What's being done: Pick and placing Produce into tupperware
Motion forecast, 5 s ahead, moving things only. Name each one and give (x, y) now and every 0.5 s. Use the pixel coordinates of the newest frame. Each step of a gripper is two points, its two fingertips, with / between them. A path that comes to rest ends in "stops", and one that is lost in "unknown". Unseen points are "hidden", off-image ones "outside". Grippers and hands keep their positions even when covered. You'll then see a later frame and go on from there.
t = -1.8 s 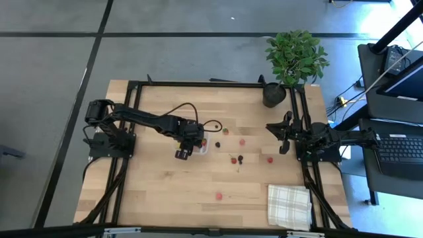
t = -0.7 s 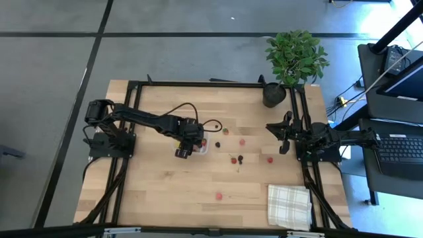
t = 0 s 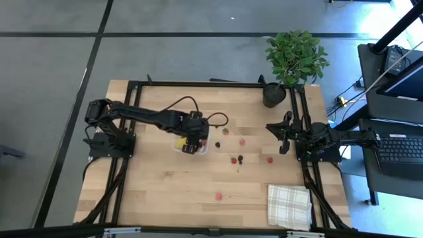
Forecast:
robot's left gripper: (201, 131)/(200, 138) (217, 122)/(216, 130) (222, 125)/(221, 132) (223, 122)/(222, 130) (229, 127)/(227, 135) (226, 137)/(224, 144) (223, 139)/(221, 146) (220, 141)/(219, 148) stops

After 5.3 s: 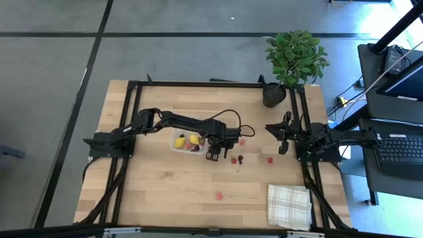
robot's left gripper: (219, 142)/(217, 149) (219, 142)/(217, 148) (218, 144)/(217, 148) (218, 144)/(217, 148) (218, 142)/(217, 147) (219, 136)/(218, 141) (210, 135)/(209, 140) (206, 133)/(205, 138) (195, 133)/(194, 137) (189, 138)/(189, 143) (189, 140)/(189, 144)

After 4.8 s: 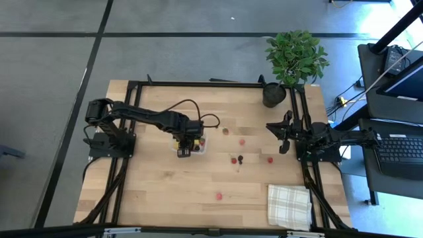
robot's left gripper: (189, 140)/(189, 144) (189, 140)/(189, 144) (190, 140)/(190, 145) (190, 140)/(190, 145) (190, 140)/(190, 145) (190, 140)/(190, 145) (190, 139)/(190, 144) (191, 138)/(192, 146) (194, 132)/(194, 141) (183, 117)/(184, 127) (166, 126)/(168, 134)

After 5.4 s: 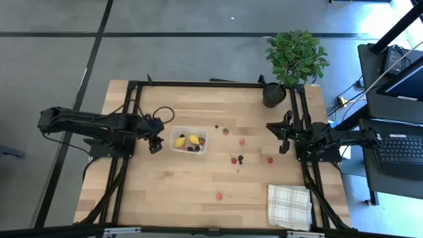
clear plastic container: (189, 141) (194, 140) (199, 139) (203, 139) (206, 138) stops
blackberry: (190, 149) (195, 148) (201, 148) (204, 147) stops
robot's left gripper: (161, 132)/(164, 140) (170, 137)/(172, 145) (181, 138)/(183, 146) (184, 130)/(187, 139) (185, 130)/(187, 138) (194, 134)/(194, 143) (201, 157)/(198, 167) (207, 174)/(203, 183) (208, 165)/(207, 175) (198, 183)/(196, 190) (198, 178)/(197, 186)
robot's right gripper: (266, 126)/(267, 124) (266, 126)/(267, 124) (266, 126)/(267, 124) (266, 127)/(266, 125) (267, 125)/(268, 123) (273, 120)/(273, 118) (271, 121)/(271, 119) (259, 122)/(260, 120) (247, 128)/(248, 126) stops

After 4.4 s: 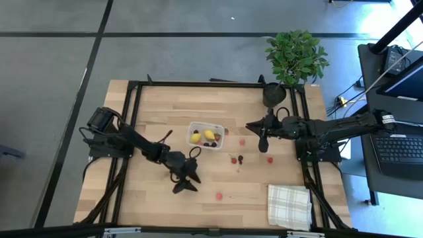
robot's left gripper: (201, 183)/(198, 191) (198, 179)/(196, 187) (202, 176)/(200, 186) (186, 163)/(183, 172) (181, 154)/(179, 163) (180, 150)/(179, 159) (175, 144)/(173, 153) (170, 140)/(169, 150) stops
robot's right gripper: (246, 127)/(246, 124) (245, 126)/(246, 124) (241, 130)/(244, 121) (239, 127)/(243, 117) (231, 122)/(236, 114) (227, 123)/(232, 115) (227, 124)/(232, 115) (231, 125)/(236, 117) (233, 125)/(238, 118) (230, 130)/(234, 122) (226, 135)/(229, 126)

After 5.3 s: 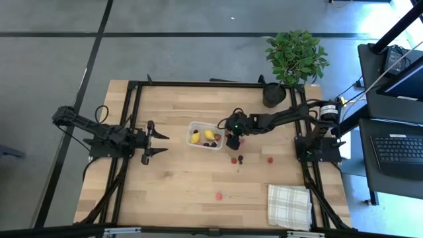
strawberry with green top: (225, 132) hidden hidden hidden hidden (226, 123) (218, 121) (210, 127) hidden hidden hidden
robot's right gripper: (226, 136)/(229, 128) (225, 136)/(228, 128) (226, 135)/(227, 130) (226, 134)/(228, 130) (229, 135)/(231, 130) (226, 127)/(228, 122) (217, 125)/(218, 120) (209, 132)/(210, 127) (203, 139)/(204, 133) (207, 141)/(207, 136) (209, 142)/(210, 137)

